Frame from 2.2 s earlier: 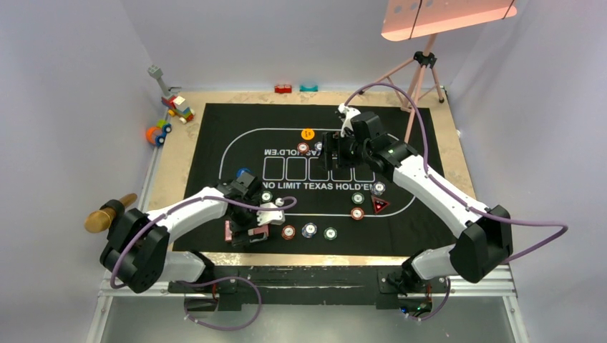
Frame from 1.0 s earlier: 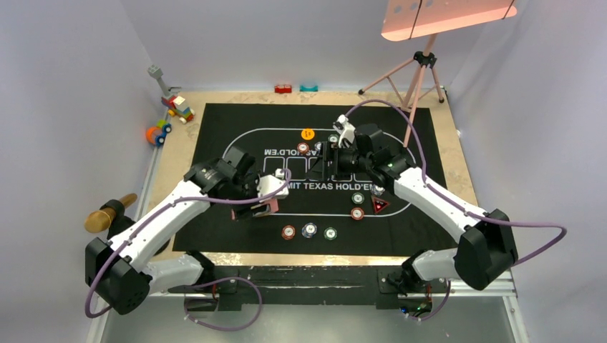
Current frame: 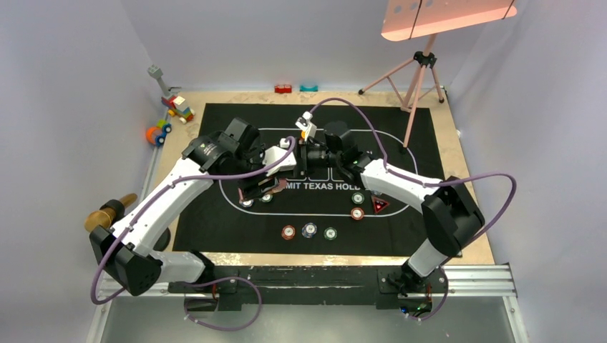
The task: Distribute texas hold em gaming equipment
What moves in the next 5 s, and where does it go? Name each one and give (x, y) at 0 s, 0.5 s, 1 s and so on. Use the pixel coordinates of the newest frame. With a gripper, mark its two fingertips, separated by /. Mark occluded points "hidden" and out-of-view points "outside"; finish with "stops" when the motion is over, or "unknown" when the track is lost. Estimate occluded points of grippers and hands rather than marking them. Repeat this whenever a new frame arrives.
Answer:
deck of red-backed cards in box: (263, 188) (264, 179) (263, 169) (265, 170) (266, 172) (265, 169) (267, 165) (267, 165) (267, 166) (268, 168) (269, 171)
left gripper: (266, 193)/(259, 178) (266, 185)/(260, 171) (263, 179)/(257, 162) (260, 181)/(255, 163) (259, 184)/(254, 166) stops
right gripper: (280, 172)/(282, 157) (279, 170)/(281, 155) (273, 161)/(275, 150) (270, 163)/(274, 153) (268, 167)/(273, 157) (267, 166)/(271, 157) (269, 162)/(272, 156) (269, 164)/(271, 158) stops

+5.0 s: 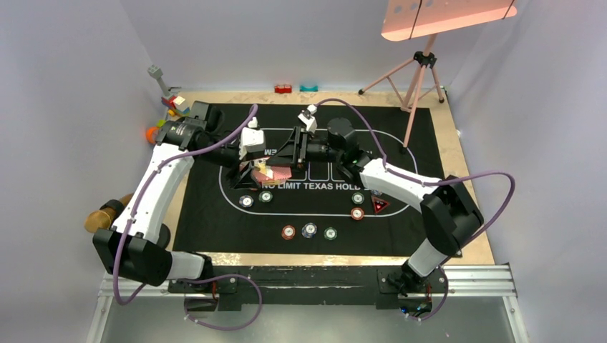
red-backed playing card: (276, 171) (275, 171) (273, 173) (273, 173) (273, 171) (275, 169) (281, 166) (287, 163) (289, 162) (289, 161) (276, 168)
right gripper: (266, 164)/(268, 159) (263, 163)/(266, 159) (262, 166)/(265, 162) (263, 167)/(266, 163) (267, 167)/(270, 162) (271, 168)/(272, 164) (280, 167)/(281, 164) (289, 164)/(290, 161) (293, 161)/(294, 158) (294, 160)/(295, 157) (282, 163)/(282, 159)

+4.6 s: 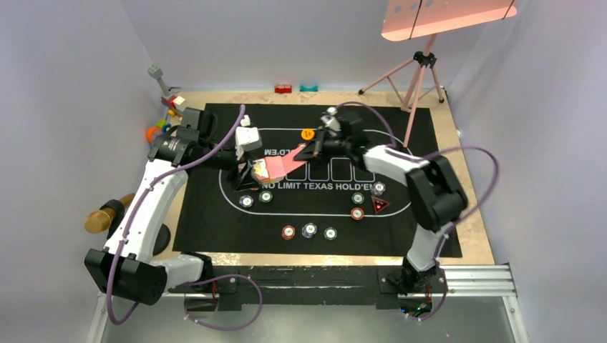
red-backed playing card: (289, 161) (271, 171) (252, 181) (240, 187) stops
right gripper: (294, 159)/(295, 156) (277, 164)/(276, 160) (260, 169)/(258, 164) (255, 166)/(254, 159) (271, 150)/(274, 142) (284, 141)/(287, 135) (278, 150)/(282, 143) (268, 162)/(272, 156) (266, 168)/(269, 162) (271, 168)/(273, 164) (281, 164)/(282, 161)

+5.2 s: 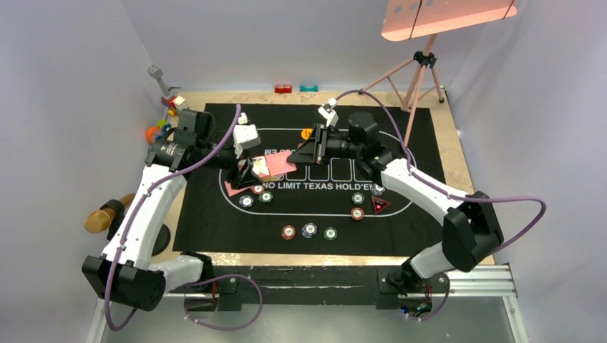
red-backed playing card: (280, 163) (284, 160) (299, 138) (309, 122) (308, 122) (305, 133) stops
right gripper: (286, 161)/(287, 158) (293, 156)/(294, 154) (308, 135)/(309, 132) (317, 119)/(318, 116) (314, 119)/(315, 116) (315, 130)/(312, 124) (298, 145)/(299, 137) (282, 159)/(286, 151) (272, 169)/(276, 162) (272, 170)/(274, 166) (275, 171)/(276, 167)

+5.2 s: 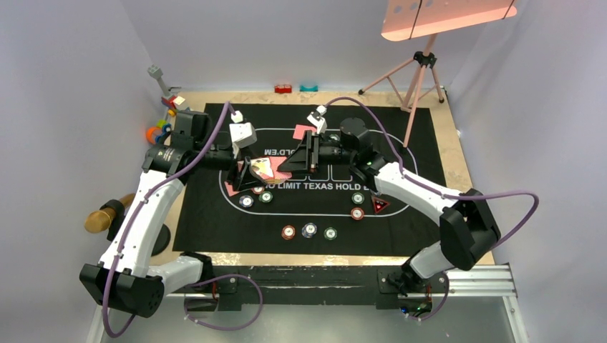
red-backed playing card: (278, 168) (282, 167) (285, 165) (299, 168) (306, 171) (311, 174) (311, 195) (305, 214) stops
red-backed playing card: hidden hidden hidden (282, 163) (283, 163) (284, 162) (291, 165) (300, 168) (296, 164) (293, 156) (294, 147)
right gripper: (277, 171)/(278, 168) (287, 167)/(288, 164) (296, 162)/(297, 158) (288, 165)/(290, 160) (288, 167)/(291, 161) (290, 169)/(293, 163) (301, 172)/(303, 168) (310, 177)/(312, 172) (311, 172)/(312, 167) (311, 163)/(312, 159) (312, 154)/(313, 150)

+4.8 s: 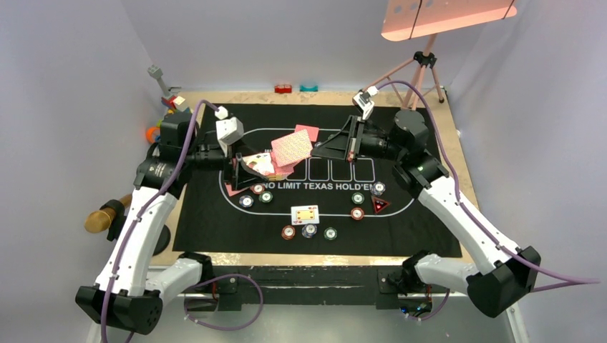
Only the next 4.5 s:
red-backed playing card: (292, 148) (296, 148) (294, 157) (289, 161) (289, 162) (329, 214) (345, 223) stops
red-backed playing card: (285, 160) (287, 159) (287, 156) (289, 156) (293, 160) (288, 164) (288, 165) (295, 168) (321, 181) (303, 212)
right gripper: (310, 154)/(312, 151) (314, 155)/(315, 151) (313, 163)/(315, 159) (307, 170)/(309, 166) (305, 172)/(308, 167) (300, 177)/(304, 169) (300, 178)/(303, 171) (304, 178)/(306, 171) (327, 183)/(327, 167) (316, 184)/(318, 171)

